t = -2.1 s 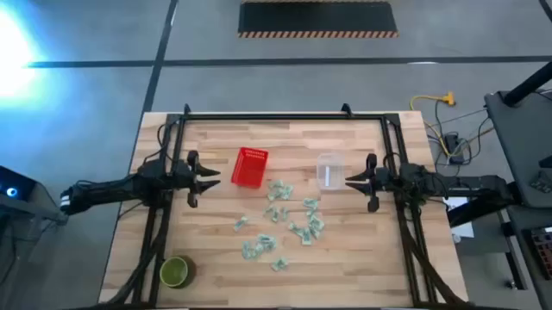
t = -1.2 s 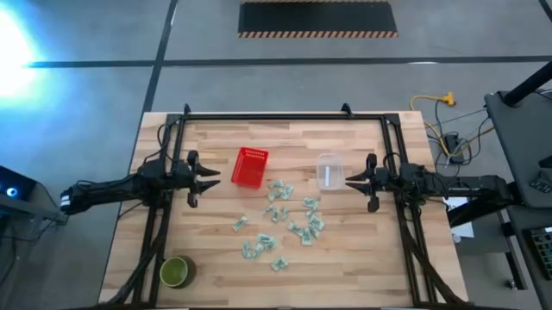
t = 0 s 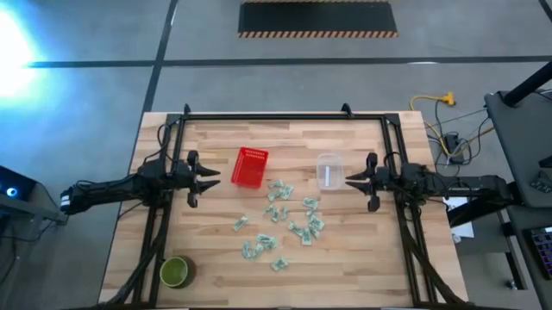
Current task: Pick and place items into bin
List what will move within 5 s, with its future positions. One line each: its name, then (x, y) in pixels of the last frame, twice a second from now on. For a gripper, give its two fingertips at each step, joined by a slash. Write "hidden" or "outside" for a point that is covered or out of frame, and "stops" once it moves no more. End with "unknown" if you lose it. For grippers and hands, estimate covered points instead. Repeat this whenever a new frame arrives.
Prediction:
robot's left gripper: (221, 175)/(221, 182) (221, 175)/(221, 182) (221, 175)/(221, 182) (218, 169)/(218, 175) (224, 178)/(223, 184) (248, 192)/(247, 199) (253, 204)/(254, 211) (242, 216)/(244, 223) (240, 216)/(242, 223) (239, 215)/(242, 226) (237, 220)/(241, 228)

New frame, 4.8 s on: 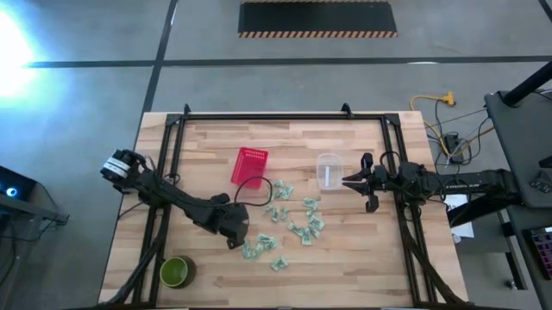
robot's left gripper: (237, 217)/(240, 227) (239, 224)/(241, 227) (245, 224)/(245, 225) (246, 179)/(246, 179) (246, 166)/(246, 166) (248, 163)/(249, 170) (252, 172)/(253, 181) (250, 189)/(250, 198) stops
robot's right gripper: (342, 183)/(342, 180) (342, 183)/(342, 180) (342, 183)/(342, 180) (342, 183)/(342, 180) (342, 183)/(341, 180) (341, 183)/(341, 180) (342, 200)/(341, 198) (339, 216)/(338, 213) (325, 230)/(325, 227) (317, 238)/(317, 236) (315, 239)/(316, 233)

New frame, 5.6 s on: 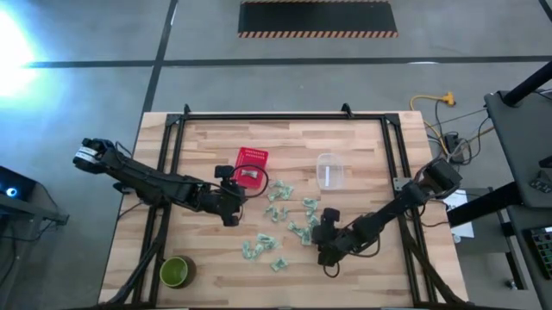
green wrapped candy: (314, 231) (313, 231) (316, 222) (323, 198) (329, 175) hidden hidden hidden hidden (329, 173) (329, 173)
robot's left gripper: (246, 188)/(247, 197) (246, 188)/(247, 197) (246, 188)/(247, 197) (248, 188)/(249, 197) (248, 188)/(249, 197) (247, 188)/(248, 197) (247, 188)/(248, 197) (249, 203)/(250, 212) (260, 217)/(260, 226) (262, 207)/(263, 215) (264, 206)/(265, 214)
robot's right gripper: (312, 239)/(313, 230) (313, 235)/(313, 234) (316, 231)/(316, 231) (334, 187)/(334, 187) (335, 171)/(335, 171) (332, 168)/(332, 168) (330, 172)/(332, 166) (325, 184)/(326, 177) (323, 191)/(323, 186) stops

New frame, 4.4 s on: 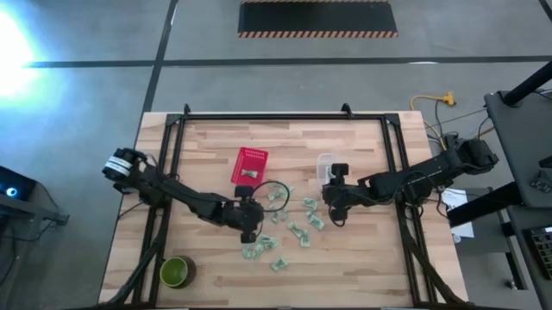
green wrapped candy: (269, 210) (269, 210) (269, 210) (268, 210) (265, 203) (256, 186) (252, 170) (252, 168) hidden hidden hidden
robot's left gripper: (262, 209)/(263, 217) (263, 205)/(265, 214) (265, 207)/(266, 215) (265, 210)/(265, 212) (265, 208)/(265, 208) (254, 180)/(254, 180) (246, 167)/(246, 167) (246, 166)/(246, 166) (246, 164)/(247, 168) stops
robot's right gripper: (323, 191)/(323, 187) (322, 191)/(323, 187) (322, 191)/(323, 187) (322, 191)/(323, 187) (323, 191)/(323, 187) (323, 191)/(323, 187) (323, 191)/(323, 187) (323, 190)/(323, 188) (322, 191)/(322, 188) (317, 214)/(317, 211) (317, 217)/(315, 212)

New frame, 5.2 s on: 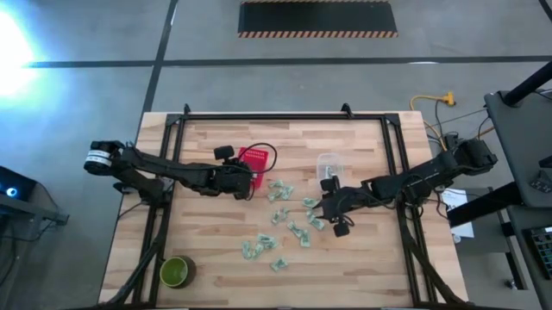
green wrapped candy: (311, 211) (311, 211) (311, 211) (311, 211) (311, 211) (311, 211) (310, 210) (310, 209) (315, 199) hidden hidden
robot's right gripper: (315, 217)/(313, 210) (311, 219)/(309, 212) (310, 216)/(309, 208) (309, 220)/(308, 213) (308, 219)/(306, 213) (307, 217)/(306, 212) (307, 215)/(306, 211) (305, 213)/(305, 213) (310, 202)/(310, 202) (327, 171)/(327, 170) (328, 166)/(328, 166)

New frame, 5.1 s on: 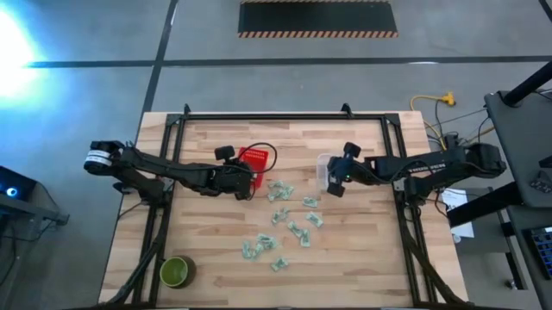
robot's left gripper: (245, 162)/(248, 168) (248, 169)/(250, 175) (271, 199)/(270, 206) (252, 226)/(251, 233) (246, 232)/(245, 239) (247, 234)/(246, 240) (249, 239)/(248, 245) (251, 241)/(249, 247) (248, 249)/(245, 255) (255, 251)/(253, 258) (258, 256)/(256, 262)
robot's right gripper: (329, 167)/(329, 166) (322, 177)/(324, 171) (319, 186)/(320, 181) (319, 188)/(319, 184) (313, 188)/(313, 184) (308, 197)/(307, 193) (307, 200)/(306, 195) (307, 199)/(306, 195) (308, 204)/(307, 200) (310, 211)/(309, 207) (310, 211)/(309, 207)

